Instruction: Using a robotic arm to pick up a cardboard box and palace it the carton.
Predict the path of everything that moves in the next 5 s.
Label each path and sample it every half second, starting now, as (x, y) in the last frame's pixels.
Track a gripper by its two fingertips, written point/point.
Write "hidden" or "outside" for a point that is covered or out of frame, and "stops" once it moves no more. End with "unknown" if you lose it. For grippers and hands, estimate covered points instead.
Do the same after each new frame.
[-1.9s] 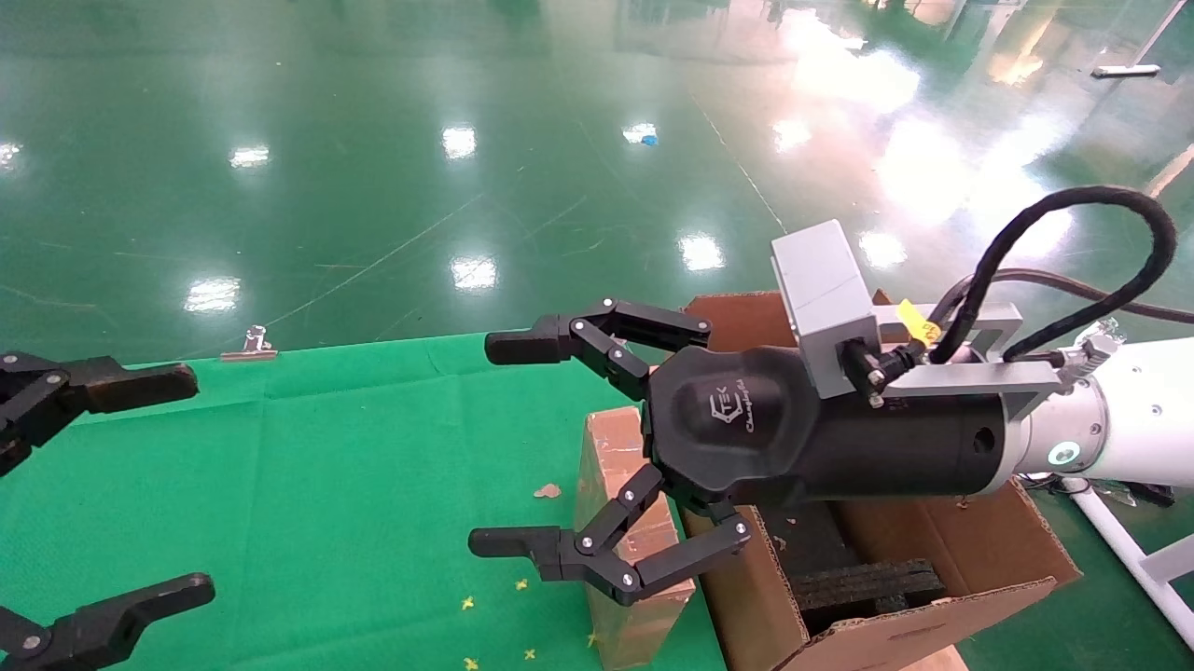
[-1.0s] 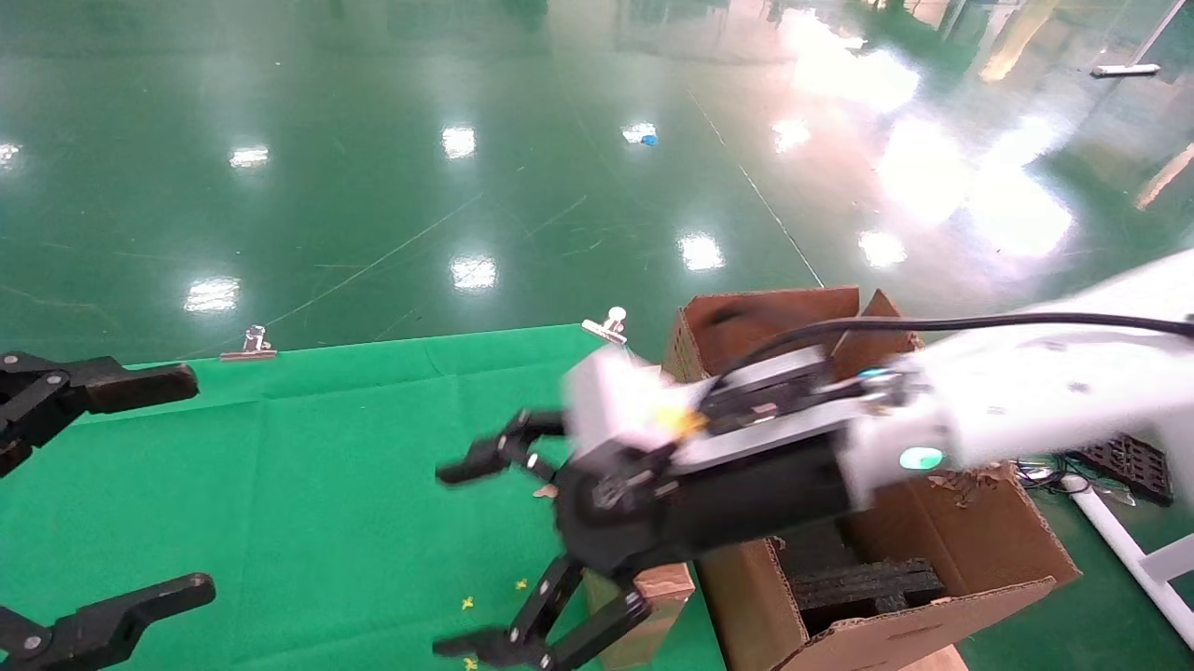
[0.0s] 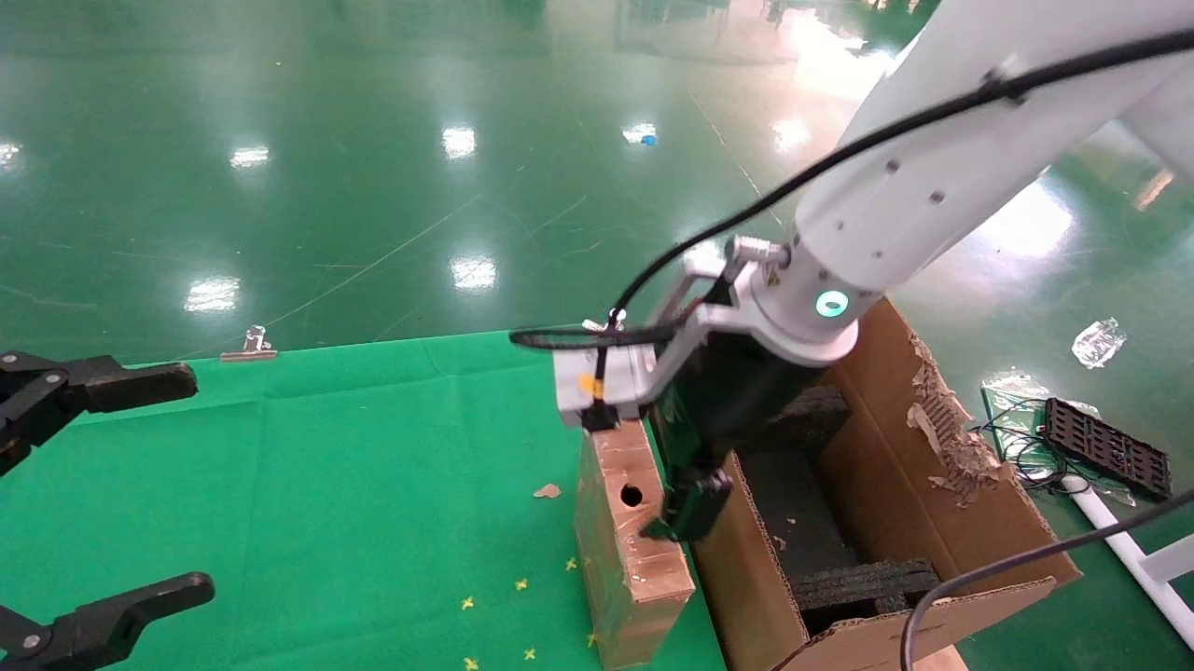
small taped cardboard box: (631, 539) (631, 539) (631, 539) (633, 539) (631, 486) (626, 400) (659, 333) (847, 351) (925, 400) (920, 447) (892, 477)
robot's right gripper: (610, 536)/(595, 443) (609, 532)/(624, 446) (585, 532)/(644, 482) (587, 554)/(647, 507) (599, 562)/(649, 522) (610, 533)/(636, 511) (678, 275)/(690, 268) (866, 287)/(880, 283) (912, 400)/(925, 397) (920, 440)/(933, 437) (887, 481)/(899, 479)

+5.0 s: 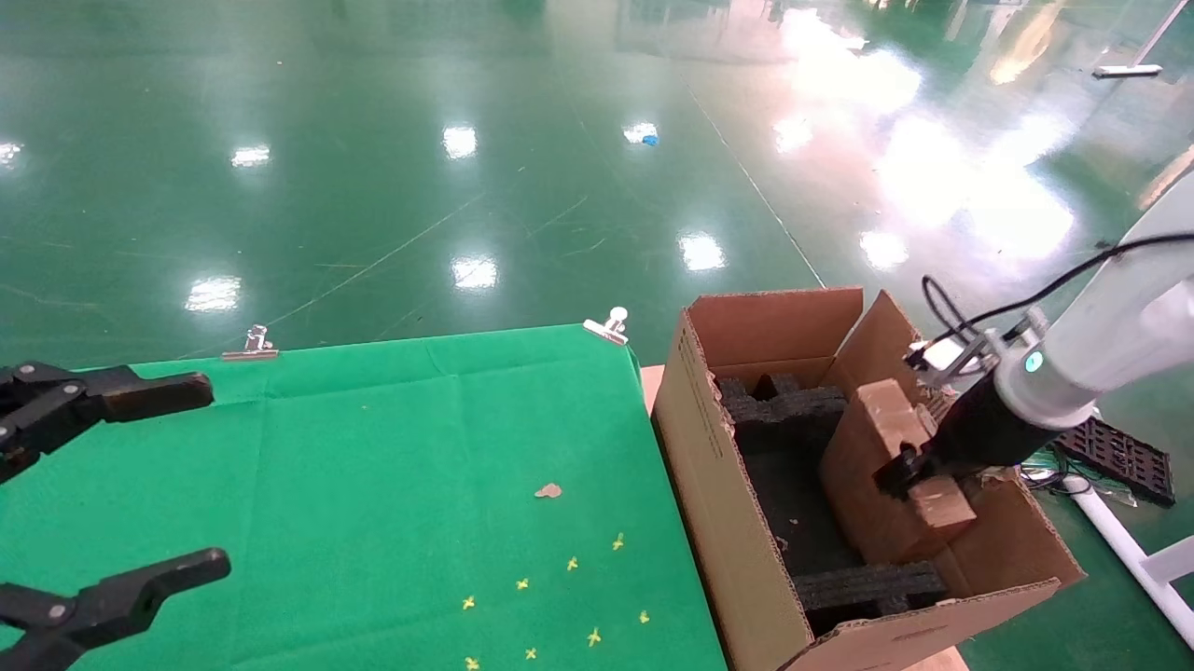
small taped cardboard box: (892, 477) (884, 485) (866, 503) (854, 514) stops
robot's right gripper: (887, 481)/(899, 479) (885, 490)/(898, 487) (888, 485)/(911, 480) (868, 438)/(912, 428) (873, 237)/(936, 217) (852, 174)/(916, 148) (674, 271)/(717, 239) (541, 350)/(575, 299) (470, 413)/(497, 326) (455, 510)/(470, 357) (457, 538)/(470, 367)

